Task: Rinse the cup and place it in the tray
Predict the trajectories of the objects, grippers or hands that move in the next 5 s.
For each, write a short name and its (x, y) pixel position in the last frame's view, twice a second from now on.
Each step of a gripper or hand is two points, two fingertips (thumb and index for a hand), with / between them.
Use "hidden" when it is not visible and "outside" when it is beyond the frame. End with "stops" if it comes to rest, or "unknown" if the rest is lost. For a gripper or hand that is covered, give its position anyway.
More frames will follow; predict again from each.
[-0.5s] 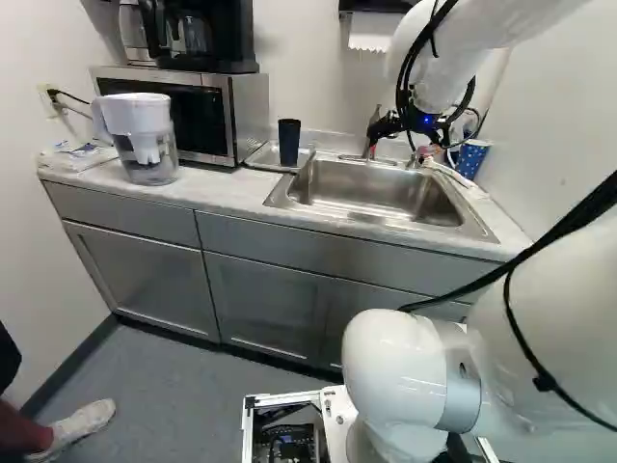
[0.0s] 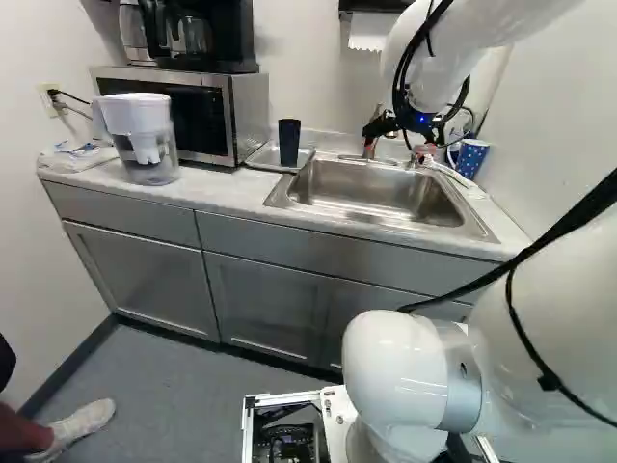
black robot gripper: (367, 151)/(417, 157) (362, 149)/(411, 154) (356, 146)/(404, 151) stops
human hand on the left: outside outside outside outside outside outside (34, 156)/(75, 175) (54, 150)/(90, 165) (83, 143)/(111, 158) (96, 145)/(118, 158) (105, 149)/(119, 163)
human hand on the right: outside outside outside outside outside outside (52, 158)/(88, 189) (75, 152)/(106, 179) (105, 146)/(129, 170) (121, 152)/(137, 172) (124, 157)/(135, 177)

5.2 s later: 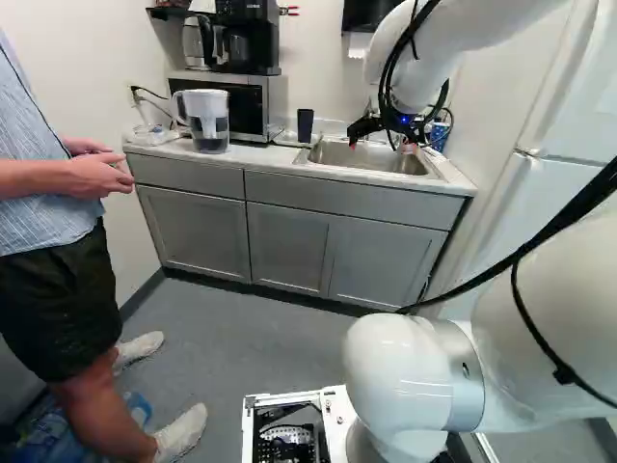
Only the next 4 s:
black robot gripper: (353, 148)/(401, 153) (348, 154)/(395, 164) (342, 162)/(386, 180) (333, 176)/(374, 203) (327, 188)/(366, 223) (323, 199)/(358, 242) (318, 211)/(351, 261) (316, 217)/(347, 271) (315, 218)/(347, 273)
human hand on the right: (124, 156)/(133, 179) (120, 157)/(131, 178) (119, 156)/(132, 178) (118, 157)/(131, 178) (116, 158)/(129, 179) (114, 160)/(128, 180) (111, 161)/(127, 180) (116, 160)/(130, 180) (117, 160)/(132, 179)

